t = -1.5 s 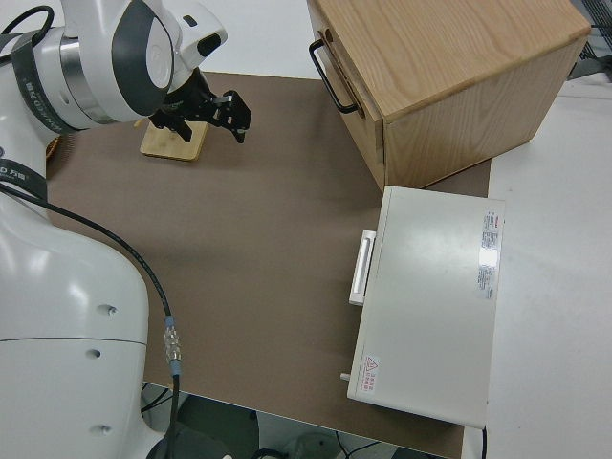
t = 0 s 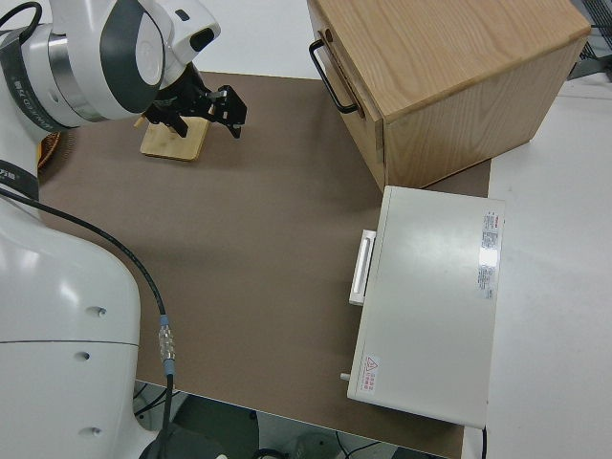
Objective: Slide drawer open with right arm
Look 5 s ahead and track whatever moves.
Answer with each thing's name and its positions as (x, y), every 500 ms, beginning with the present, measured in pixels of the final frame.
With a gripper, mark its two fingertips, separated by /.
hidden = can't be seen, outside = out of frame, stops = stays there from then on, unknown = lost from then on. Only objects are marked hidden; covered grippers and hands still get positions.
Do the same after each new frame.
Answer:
black robot gripper: (236, 137)/(183, 135) (239, 125)/(191, 134) (242, 113)/(199, 133) (247, 89)/(220, 125) (259, 75)/(244, 116) (273, 66)/(268, 109) (290, 64)/(291, 105) (310, 66)/(313, 103) (319, 63)/(324, 96) (324, 66)/(329, 89) (329, 70)/(333, 82)

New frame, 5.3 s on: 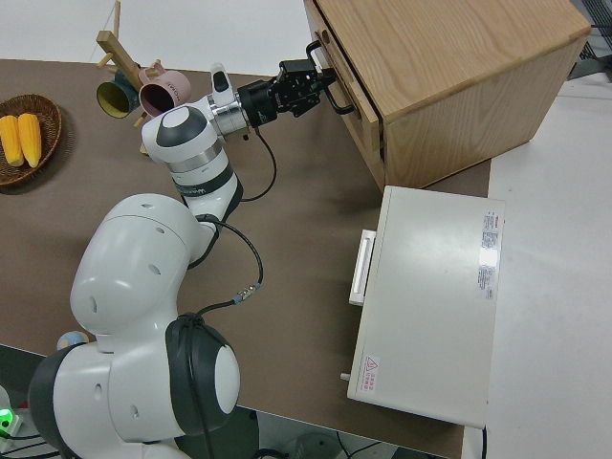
wooden drawer with black handle: (398, 61) (374, 71) (350, 81) (326, 92) (301, 102) (287, 109) stops
small green box: hidden hidden hidden (298, 120) (271, 133) (256, 140) stops
black robot gripper: (332, 72)/(335, 77) (305, 83)/(308, 89) (279, 95)/(282, 100) (253, 106)/(255, 112) (225, 119)/(227, 125) (206, 123)/(211, 133) (198, 119)/(207, 137) (190, 116)/(203, 139) (181, 115)/(197, 141) (174, 117)/(186, 143) (167, 126)/(164, 146)

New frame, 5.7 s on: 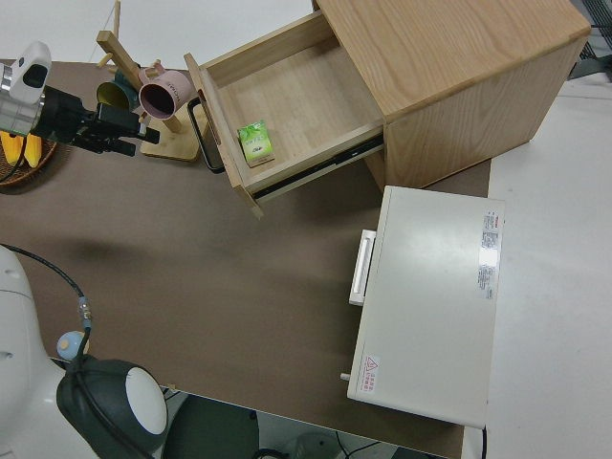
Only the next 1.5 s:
black robot gripper: (158, 137)/(134, 150) (192, 135)/(156, 141) (226, 133)/(179, 132) (249, 132)/(194, 126)

